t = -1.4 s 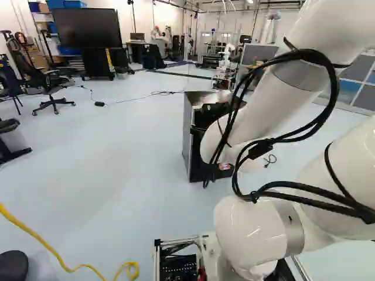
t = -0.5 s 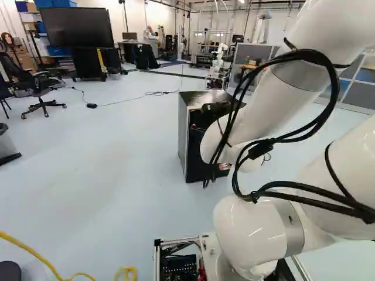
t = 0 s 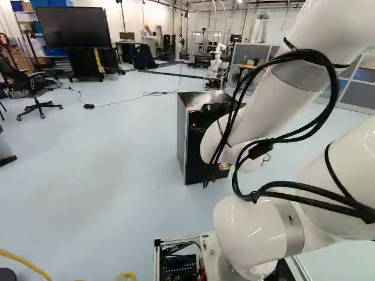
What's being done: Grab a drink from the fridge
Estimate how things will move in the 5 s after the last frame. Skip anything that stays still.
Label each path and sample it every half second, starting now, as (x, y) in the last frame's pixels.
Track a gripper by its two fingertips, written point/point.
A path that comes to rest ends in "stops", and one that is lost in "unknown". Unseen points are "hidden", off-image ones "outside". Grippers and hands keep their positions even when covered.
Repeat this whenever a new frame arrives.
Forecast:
black mini fridge door: (212, 145) (214, 146) (217, 148) (221, 149) stops
robot's right gripper: (194, 126)/(219, 125) (194, 126)/(219, 125) (194, 126)/(219, 125) (194, 126)/(219, 125) (193, 126)/(219, 125) (193, 120)/(218, 120) (188, 120)/(213, 120) (185, 121)/(208, 123) (186, 123)/(208, 126) (188, 123)/(210, 128) (190, 121)/(211, 130)

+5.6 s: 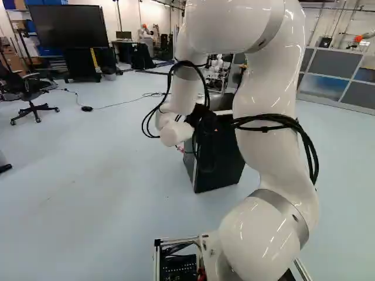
black mini fridge door: (224, 150) (224, 150) (224, 150) (224, 150) (224, 150) (224, 150) (224, 150) (225, 151) (229, 158) (235, 164) (239, 166)
robot's right gripper: (197, 119)/(216, 131) (198, 117)/(216, 130) (198, 118)/(217, 128) (198, 118)/(217, 128) (200, 118)/(219, 128) (201, 118)/(220, 128) (202, 118)/(221, 128) (207, 120)/(225, 130) (211, 125)/(231, 136) (220, 133)/(242, 145) (231, 140)/(254, 154)

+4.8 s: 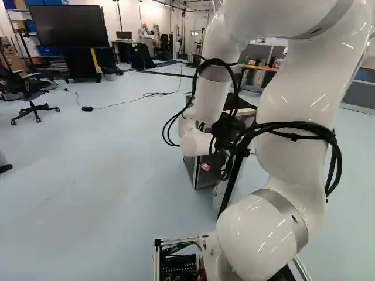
black mini fridge door: (237, 165) (241, 167) (242, 167) (242, 167) (241, 167) (240, 167) (241, 167) (246, 168) (256, 170) (266, 171) (277, 168)
red soda can: hidden hidden hidden hidden hidden hidden hidden hidden hidden (257, 181) (272, 183)
robot's right gripper: (225, 137)/(248, 150) (236, 143)/(261, 159) (245, 147)/(269, 164) (244, 146)/(268, 163) (244, 145)/(267, 162) (243, 143)/(265, 160) (244, 141)/(266, 158) (252, 140)/(272, 158) (262, 139)/(280, 158) (278, 145)/(291, 167) (288, 144)/(297, 166)

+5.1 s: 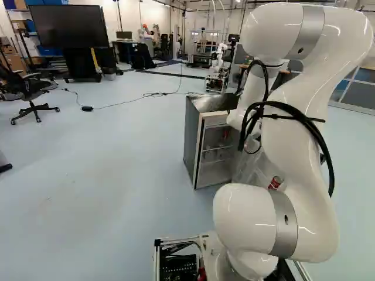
black mini fridge door: (279, 168) (283, 166) (286, 164) stops
red soda can: (275, 184) (281, 183) (288, 183) hidden (291, 182) stops
robot's right gripper: (290, 144)/(298, 165) (296, 140)/(301, 160) (301, 136)/(304, 156) (301, 136)/(307, 156) (293, 130)/(307, 149) (282, 125)/(302, 141) (275, 122)/(300, 135) (266, 124)/(292, 134) (251, 125)/(276, 131) (238, 128)/(261, 130) (225, 132)/(246, 131)

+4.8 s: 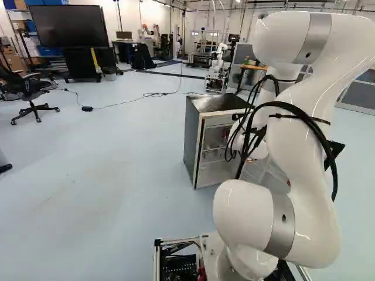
robot's right gripper: (230, 130)/(252, 131) (219, 135)/(239, 133) (219, 139)/(238, 137) (217, 140)/(234, 137) (216, 142)/(233, 139) (216, 142)/(233, 139) (215, 142)/(233, 139) (212, 141)/(230, 138) (214, 143)/(232, 142) (217, 146)/(235, 146) (218, 146)/(236, 147)

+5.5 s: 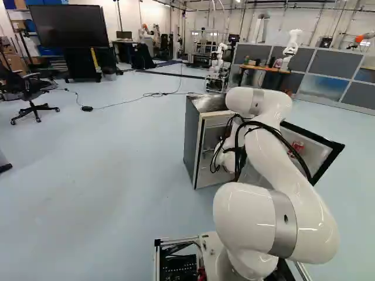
black mini fridge door: (288, 162) (289, 163) (291, 166) (293, 168) stops
red soda can: (296, 149) (297, 150) (300, 152) (302, 154) stops

